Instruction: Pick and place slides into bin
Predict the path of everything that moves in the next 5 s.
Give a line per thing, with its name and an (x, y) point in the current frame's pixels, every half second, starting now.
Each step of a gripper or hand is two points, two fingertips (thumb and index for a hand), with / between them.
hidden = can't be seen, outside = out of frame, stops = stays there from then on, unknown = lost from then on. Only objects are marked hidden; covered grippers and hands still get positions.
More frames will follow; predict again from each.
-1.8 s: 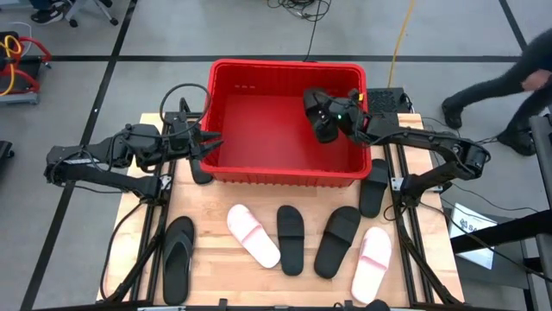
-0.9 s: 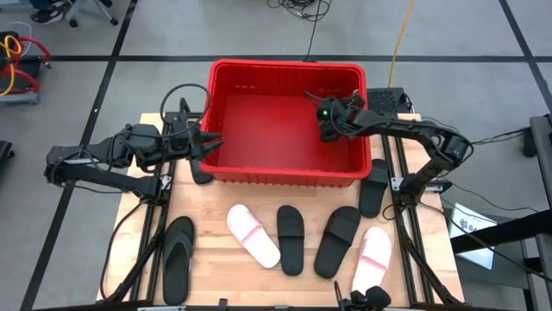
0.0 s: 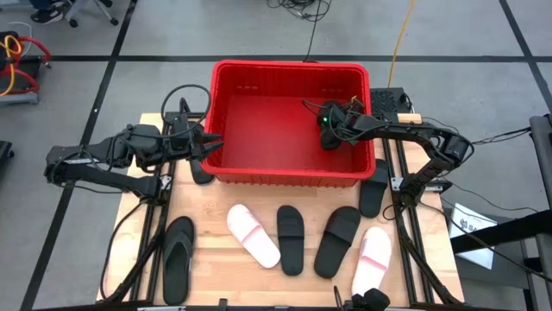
robot's right gripper: (336, 114)/(337, 113) (335, 116)/(339, 111) (333, 119)/(337, 114) (329, 121)/(333, 115) (328, 114)/(332, 109) (311, 112)/(315, 107) (312, 122)/(315, 117) (316, 123)/(319, 117) (322, 118)/(323, 115) (317, 114)/(317, 114) (309, 114)/(309, 114)

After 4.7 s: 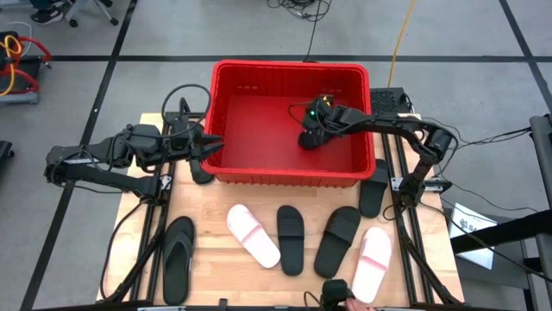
human hand: (347, 309)/(348, 299) (350, 309)/(352, 299) (353, 309)/(356, 299) (356, 309)/(361, 300) (361, 309)/(366, 300) (358, 309)/(363, 302) (358, 308)/(361, 293) (355, 307)/(356, 289) (355, 305)/(358, 286) outside outside
robot's right gripper: (314, 116)/(314, 116) (314, 118)/(314, 118) (317, 120)/(320, 116) (317, 121)/(322, 114) (324, 122)/(329, 115) (329, 117)/(329, 116) (325, 114)/(326, 114) (323, 116)/(323, 116) (325, 120)/(324, 114) (324, 113)/(324, 106) (322, 112)/(326, 104)

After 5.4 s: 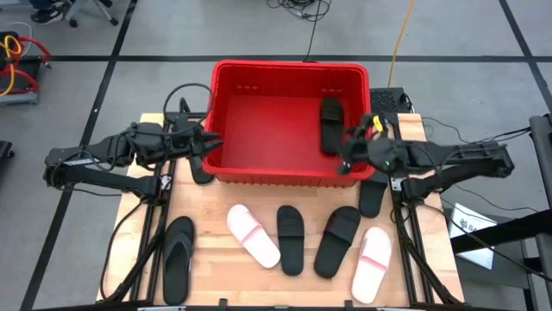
robot's left gripper: (222, 136)/(224, 142) (222, 150)/(224, 156) (222, 162)/(223, 169) (222, 164)/(222, 170) (205, 195)/(206, 199) (190, 205)/(191, 210) (192, 201)/(193, 206) stops
robot's right gripper: (329, 137)/(333, 128) (328, 176)/(330, 167) (337, 199)/(337, 198) (341, 208)/(341, 208) (337, 212)/(337, 212) (336, 218)/(336, 218) (333, 217)/(333, 217) (321, 224)/(321, 224) (330, 224)/(330, 224) (354, 208)/(354, 208) (377, 197)/(377, 197)

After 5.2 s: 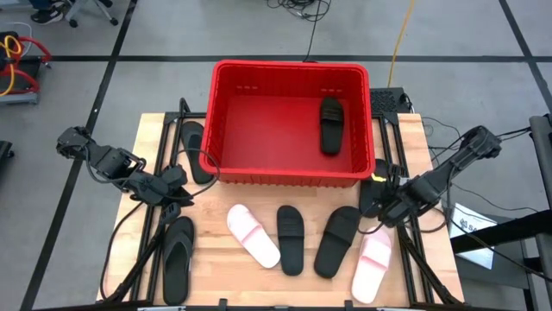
black slide sandal: (373, 187) (373, 187) (373, 187) (373, 187) (374, 187) (376, 187) (377, 186) (378, 186) (378, 188) (373, 200) (363, 193)
robot's right gripper: (378, 192)/(378, 191) (381, 192)/(382, 187) (372, 194)/(375, 185) (373, 187)/(378, 179) (373, 186)/(378, 178) (374, 185)/(378, 178) (378, 180)/(381, 174) (379, 176)/(379, 176) (379, 183)/(379, 183) (373, 191)/(373, 191) (367, 202)/(367, 202)

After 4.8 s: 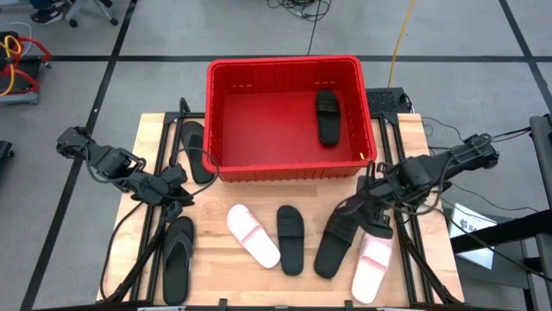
black slide sandal: (371, 206) (350, 172) (329, 138) (311, 104) (300, 87) (300, 93) (303, 99) (305, 108) (308, 117) stops
human hand: outside outside outside outside outside (329, 307)/(333, 289) (328, 306)/(331, 285) (330, 306)/(333, 286) (332, 307)/(336, 287) (335, 308)/(339, 292) (337, 309)/(342, 297)
robot's left gripper: (193, 200)/(194, 204) (194, 199)/(195, 204) (194, 198)/(195, 203) (195, 195)/(197, 200) (196, 193)/(198, 197) (208, 184)/(209, 189) (213, 178)/(213, 184) stops
robot's right gripper: (371, 200)/(371, 200) (351, 193)/(351, 193) (329, 141)/(329, 141) (321, 69)/(321, 69) (308, 72)/(308, 72) (303, 85)/(303, 85) (308, 95)/(308, 95) (311, 106)/(311, 106) (310, 107)/(311, 104) (310, 108)/(312, 99) (306, 103)/(309, 95)

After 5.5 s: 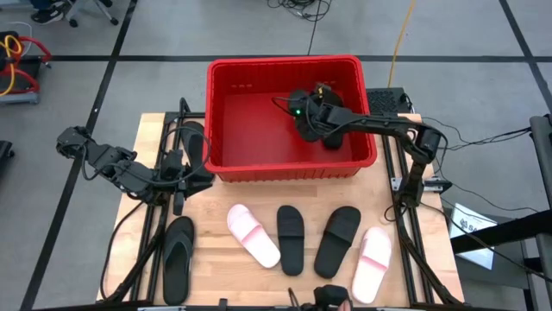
robot's left gripper: (213, 180)/(213, 186) (213, 180)/(213, 186) (213, 180)/(213, 186) (213, 180)/(213, 186) (213, 180)/(213, 186) (213, 180)/(213, 185) (212, 180)/(212, 186) (210, 189)/(210, 195) (214, 216)/(214, 221) (218, 224)/(220, 227) (221, 224)/(222, 226)
robot's right gripper: (305, 102)/(310, 95) (313, 107)/(318, 100) (308, 111)/(313, 104) (313, 108)/(319, 102) (316, 114)/(321, 107) (312, 116)/(316, 109) (315, 106)/(320, 100) (308, 144)/(308, 143) (309, 179)/(309, 178) (310, 185)/(310, 185) (310, 186)/(310, 185)

